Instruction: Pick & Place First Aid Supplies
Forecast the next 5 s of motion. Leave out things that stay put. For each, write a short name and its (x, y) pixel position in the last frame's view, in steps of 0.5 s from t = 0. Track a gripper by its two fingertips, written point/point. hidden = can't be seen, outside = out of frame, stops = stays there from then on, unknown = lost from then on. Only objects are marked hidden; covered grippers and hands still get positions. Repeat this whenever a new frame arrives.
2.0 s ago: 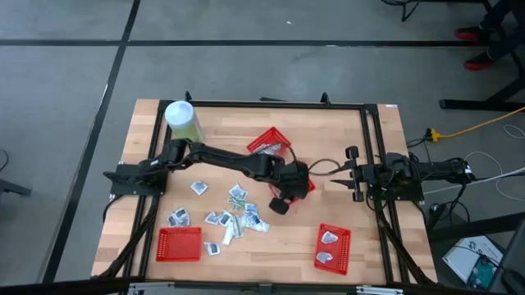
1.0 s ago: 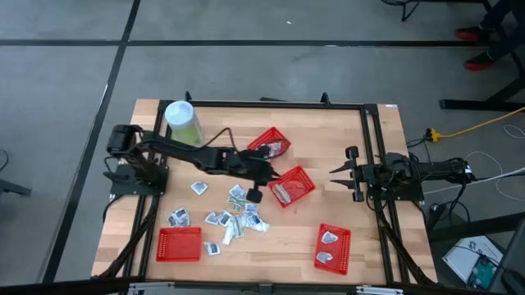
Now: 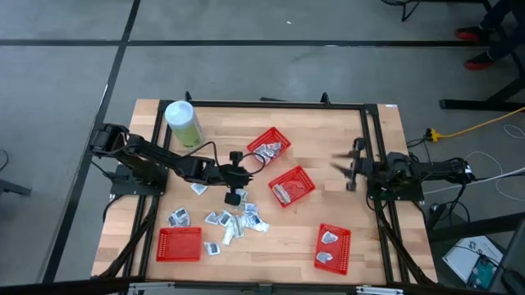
robot's left gripper: (253, 177)/(253, 178) (253, 169)/(253, 171) (247, 170)/(247, 172) (242, 172)/(242, 173) (236, 180)/(236, 181) stops
robot's right gripper: (329, 165)/(331, 158) (345, 135)/(350, 130) (345, 135)/(350, 130) (341, 138)/(346, 133) (327, 166)/(328, 159) (326, 166)/(327, 160) (325, 157)/(327, 151) (327, 160)/(327, 153) (328, 159)/(328, 152) (327, 164)/(327, 157) (327, 164)/(327, 158)

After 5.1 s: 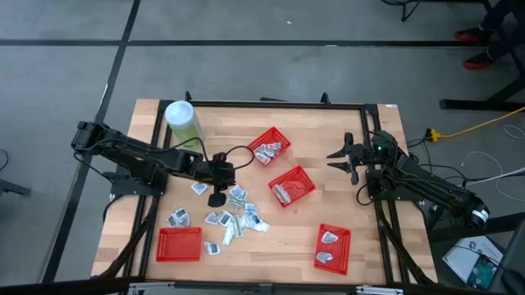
white square wipe packet: (199, 188) hidden hidden hidden hidden hidden hidden hidden (255, 202) (259, 204) (266, 208)
robot's left gripper: (235, 184)/(235, 185) (233, 193)/(233, 195) (219, 194)/(220, 195) (204, 188)/(205, 190) (201, 188)/(203, 191) (215, 198)/(215, 199) (228, 197)/(228, 197) (241, 187)/(241, 187) (256, 193)/(255, 193) (261, 217)/(261, 217) (267, 218)/(267, 218)

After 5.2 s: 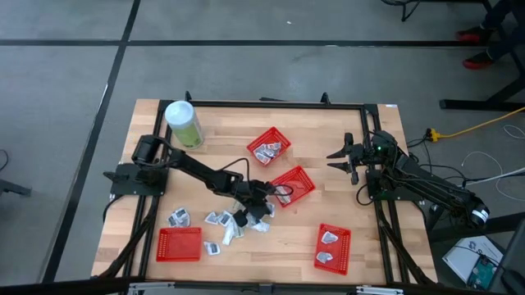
robot's left gripper: (270, 214)/(270, 214) (271, 206)/(268, 209) (269, 194)/(264, 202) (265, 183)/(262, 190) (263, 174)/(261, 181) (263, 176)/(260, 183) (264, 188)/(262, 194) (269, 206)/(266, 212) (269, 211)/(266, 217) stops

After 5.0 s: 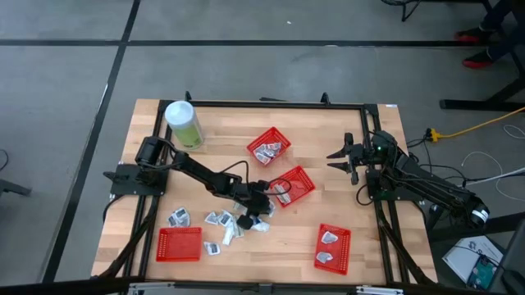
white square wipe packet: (268, 209) (266, 209) (253, 211) hidden hidden (178, 243) (177, 248) stops
robot's left gripper: (269, 212)/(268, 214) (267, 212)/(267, 212) (255, 217)/(255, 217) (226, 230)/(226, 230) (197, 244)/(197, 244) (178, 245)/(178, 245) (175, 236)/(177, 241) (164, 216)/(164, 219) (171, 215)/(171, 215) (170, 221)/(170, 221) (180, 222)/(180, 222)

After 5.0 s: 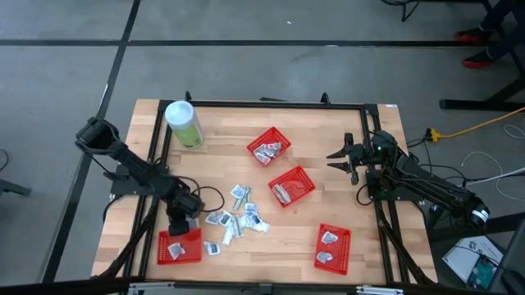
white square wipe packet: (193, 222) (204, 226) (208, 229) (208, 229) (208, 229) (208, 228) (208, 227) hidden hidden (210, 226) (210, 226)
white square wipe packet: (212, 218) (214, 218) (217, 218) (217, 218) (217, 219) (217, 219) hidden hidden (220, 234) (208, 245) (191, 252)
robot's left gripper: (180, 222)/(180, 222) (204, 219)/(204, 219) (215, 218)/(215, 218) (217, 217)/(217, 217) (221, 215)/(220, 221) (221, 216)/(220, 217) (230, 208)/(230, 209) (239, 202)/(239, 202) (234, 217)/(234, 218) (214, 245)/(214, 246) (193, 250)/(193, 250)

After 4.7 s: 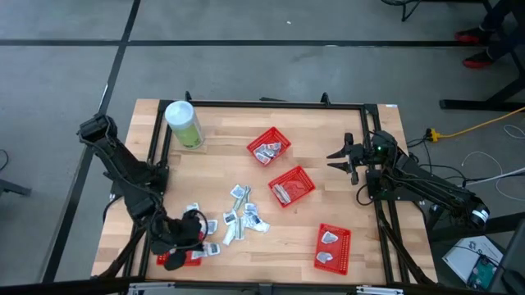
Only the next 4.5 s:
white square wipe packet: (199, 253) (184, 251) (182, 251) (183, 252) (189, 252) stops
robot's left gripper: (203, 249)/(202, 250) (185, 247)/(185, 247) (182, 242)/(182, 243) (182, 236)/(183, 239) (183, 234)/(185, 239) (192, 221)/(193, 225) (181, 218)/(181, 218) (186, 223)/(186, 223) (190, 227)/(190, 227) (203, 228)/(203, 228)

